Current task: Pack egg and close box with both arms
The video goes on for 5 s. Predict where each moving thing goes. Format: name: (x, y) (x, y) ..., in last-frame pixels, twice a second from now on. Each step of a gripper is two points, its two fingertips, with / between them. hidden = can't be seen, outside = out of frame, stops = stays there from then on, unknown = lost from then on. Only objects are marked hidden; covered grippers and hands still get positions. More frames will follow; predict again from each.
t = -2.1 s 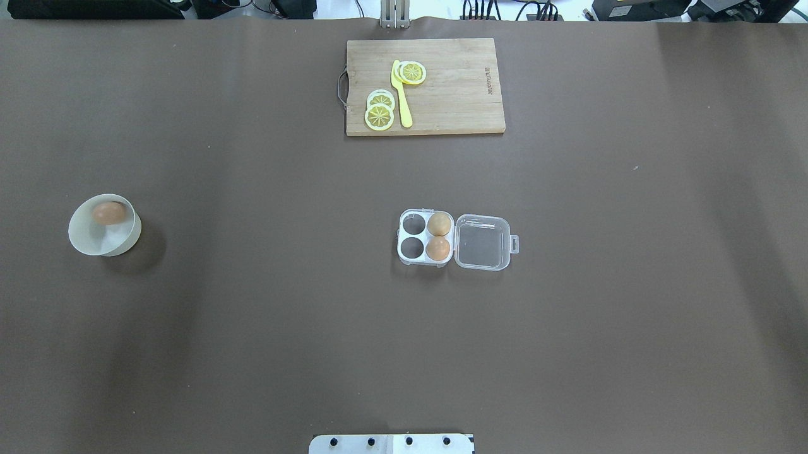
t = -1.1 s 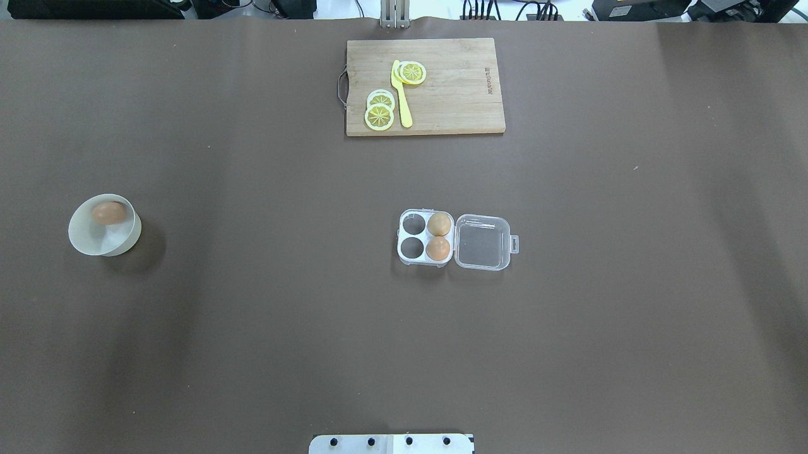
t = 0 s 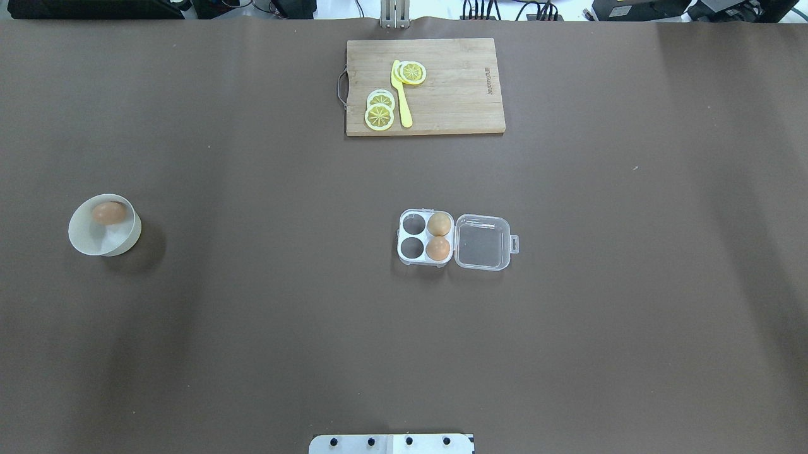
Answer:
robot's left gripper: outside outside outside outside outside outside outside/(48, 147) (41, 173)/(84, 175) (71, 197)/(113, 200) (76, 209)/(117, 212) (82, 218)/(122, 221)

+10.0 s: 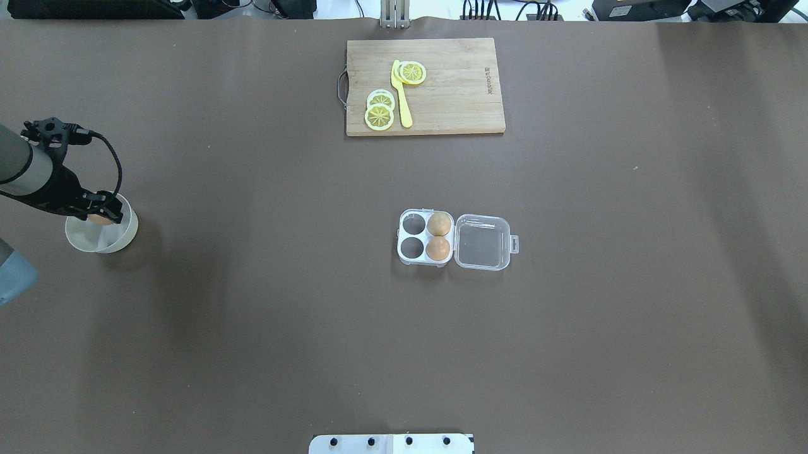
brown egg: (102, 214) (90, 220) (120, 200) (178, 164) (296, 183) (382, 230) (401, 232) (413, 234) (413, 238) stops
robot's left gripper: (90, 217)/(121, 220) (78, 224)/(109, 228) (81, 215)/(113, 216) (161, 172)/(192, 162) (288, 191)/(317, 176) (372, 235)/(399, 218) (406, 245)/(430, 228) (407, 241)/(430, 225) (407, 247)/(431, 231) (406, 251)/(435, 230) (394, 252)/(428, 226)

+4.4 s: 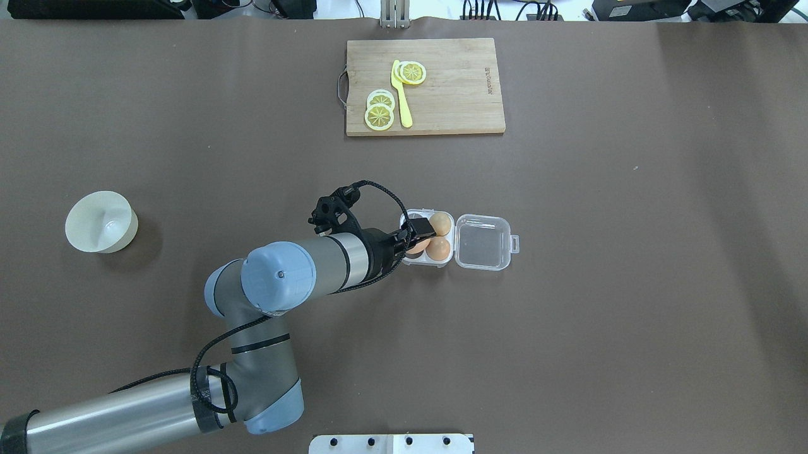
robot's left gripper: (407, 250)/(434, 231) (395, 253)/(429, 227) (382, 238)/(416, 211) (380, 222)/(405, 201) (394, 213)/(394, 213) stops
robot's right gripper: outside outside outside outside (782, 111)/outside (679, 127)/(727, 145) (579, 156)/(623, 177) (544, 179)/(577, 197) (531, 201)/(558, 220) (534, 218)/(555, 236) (529, 226)/(548, 245)

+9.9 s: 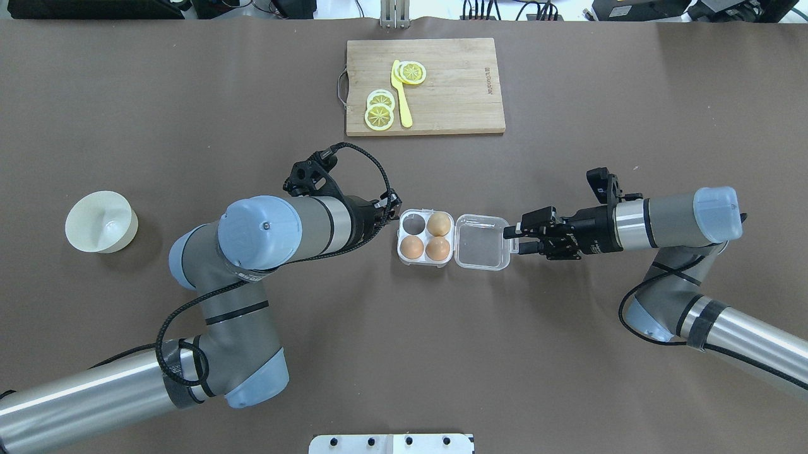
robot's right gripper: (504, 234)/(517, 249) (505, 235)/(517, 249) (506, 235)/(517, 246) (508, 236)/(515, 243) (509, 236)/(515, 242) (509, 235)/(515, 241) (512, 237)/(513, 237) (512, 236)/(513, 237) (512, 235)/(512, 235) (512, 230)/(512, 231) (515, 225)/(516, 226)

